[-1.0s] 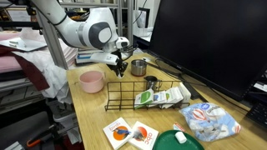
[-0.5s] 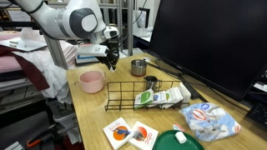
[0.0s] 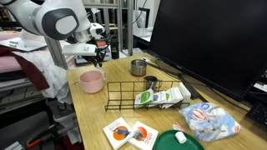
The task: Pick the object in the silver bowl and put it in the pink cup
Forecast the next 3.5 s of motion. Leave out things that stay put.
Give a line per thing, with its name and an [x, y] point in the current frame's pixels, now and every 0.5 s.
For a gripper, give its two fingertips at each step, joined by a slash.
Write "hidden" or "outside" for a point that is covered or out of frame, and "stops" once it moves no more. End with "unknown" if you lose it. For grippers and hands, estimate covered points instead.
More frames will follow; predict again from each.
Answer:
white marshmallow: [98, 66] [94, 67] [95, 73] hidden hidden hidden hidden hidden
gripper: [101, 65]/[97, 65] [97, 66]/[92, 66] [99, 74]/[95, 74] [98, 76]/[94, 75] [101, 77]/[91, 76] [105, 75]/[90, 73] stops

